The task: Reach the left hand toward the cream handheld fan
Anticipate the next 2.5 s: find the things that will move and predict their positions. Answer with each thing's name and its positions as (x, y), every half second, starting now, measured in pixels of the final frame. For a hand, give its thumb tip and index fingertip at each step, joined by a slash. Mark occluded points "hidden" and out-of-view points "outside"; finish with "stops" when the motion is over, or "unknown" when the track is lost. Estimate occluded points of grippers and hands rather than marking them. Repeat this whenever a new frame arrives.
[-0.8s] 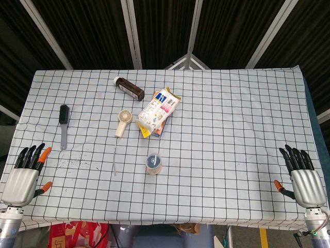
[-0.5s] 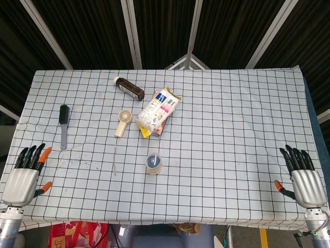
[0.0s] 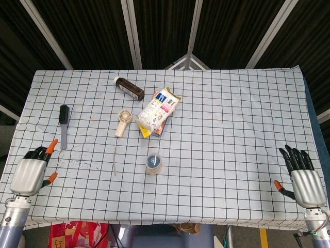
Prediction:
left robot hand: (56, 174)/(57, 139) (84, 147)/(88, 123) (105, 137)/(112, 119) (113, 138)/(121, 121) stops

